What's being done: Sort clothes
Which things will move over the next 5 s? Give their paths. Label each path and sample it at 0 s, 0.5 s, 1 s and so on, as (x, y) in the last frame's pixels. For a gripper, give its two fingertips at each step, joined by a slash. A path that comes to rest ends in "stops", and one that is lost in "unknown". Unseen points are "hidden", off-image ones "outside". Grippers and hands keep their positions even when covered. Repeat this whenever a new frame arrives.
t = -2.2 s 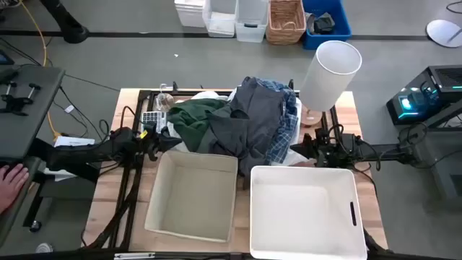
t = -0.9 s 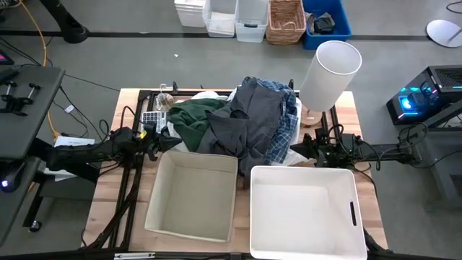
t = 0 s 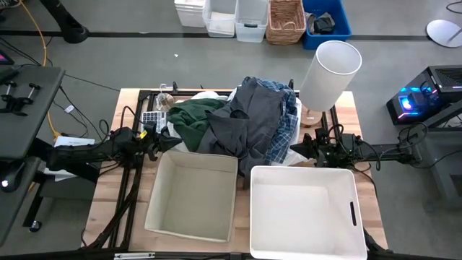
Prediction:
robot's left gripper: (182, 141)/(182, 141) (182, 141)/(182, 141) (182, 141)/(182, 141) (182, 141)/(182, 141) (182, 141)/(182, 141) (182, 141)/(182, 141) (182, 141)/(182, 141) (182, 141)/(182, 141) (176, 121)/(176, 123) (185, 108)/(191, 116) (188, 115)/(195, 125)

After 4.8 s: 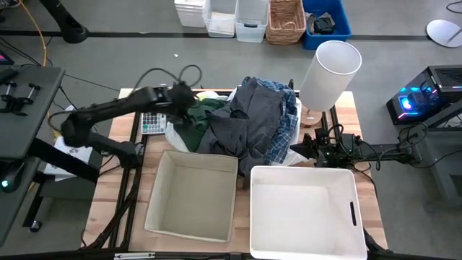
dark green garment: (196, 121) (197, 123) (199, 113) (184, 112) (167, 156) (192, 171) (194, 188) (196, 198) (200, 205) stops
robot's left gripper: (187, 110)/(194, 120) (193, 121)/(198, 131) (200, 116)/(200, 116) (162, 75)/(162, 75) (162, 137)/(162, 137) (192, 165)/(192, 165) (190, 178)/(190, 178) (191, 183)/(191, 183) (206, 179)/(202, 191) (245, 114)/(248, 127) (242, 124)/(248, 134)

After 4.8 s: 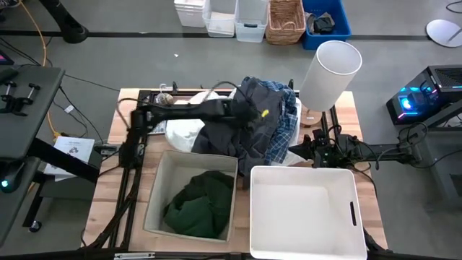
dark gray garment: (243, 126) (241, 128) (231, 110) (170, 153) (174, 175) (183, 183) (177, 196) (187, 198) stops
robot's left gripper: (247, 118)/(251, 129) (243, 134)/(243, 135) (235, 89)/(235, 89) (132, 121)/(132, 121) (141, 153)/(141, 153) (170, 178)/(170, 178) (173, 164)/(173, 164) (198, 182)/(198, 182) (175, 189)/(175, 189) (185, 182)/(183, 190) (208, 142)/(208, 159)

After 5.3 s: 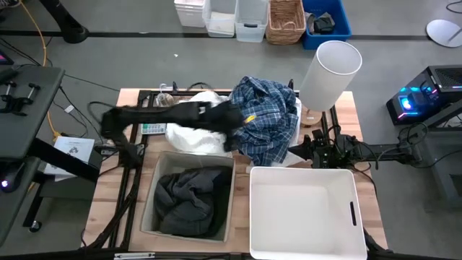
blue plaid shirt: (260, 119) (260, 120) (260, 121) (253, 101) (204, 166) (213, 177) stops
robot's left gripper: (239, 122)/(242, 136) (249, 121)/(252, 133) (250, 132)/(250, 132) (218, 81)/(218, 81) (160, 145)/(160, 145) (184, 206)/(184, 206) (182, 207)/(182, 213) (175, 193)/(170, 206) (229, 134)/(232, 145) (234, 142)/(239, 149) (246, 158)/(246, 159)

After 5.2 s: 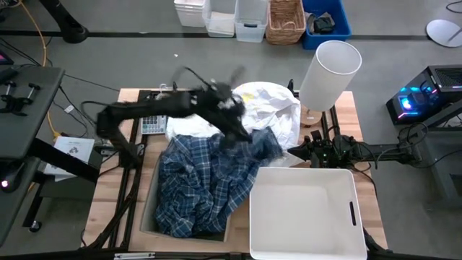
blue plaid shirt: (210, 178) (185, 178) (181, 192) (180, 197) (179, 196) (188, 196) (193, 196) (187, 196) stops
robot's left gripper: (251, 141)/(251, 141) (142, 147)/(142, 147) (167, 227)/(167, 227) (207, 208)/(207, 208) (200, 208)/(200, 208) (200, 204)/(200, 204) (205, 205)/(205, 205) (202, 195)/(201, 204) (223, 144)/(221, 158) (242, 161)/(237, 173) (243, 175)/(237, 187)

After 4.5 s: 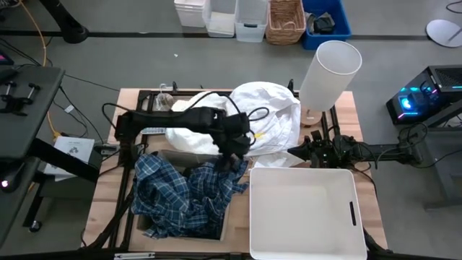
blue plaid shirt: (186, 196) (184, 196) (179, 196) (175, 195) (171, 195) (170, 193) (170, 191) (170, 190) (174, 191) (191, 199) (189, 197)
beige fabric bin: (184, 195) (184, 195) (181, 193) (179, 192) (177, 190) (176, 189) (175, 188) (175, 188) (178, 190) (193, 195) (191, 193)
robot's left gripper: (242, 161)/(237, 173) (243, 175)/(237, 187) (233, 167)/(233, 167) (234, 171)/(233, 172) (238, 173)/(231, 185) (229, 159)/(225, 170) (232, 164)/(232, 164) (194, 164)/(194, 164) (170, 192)/(170, 192) (208, 203)/(208, 203) (189, 193)/(189, 197)

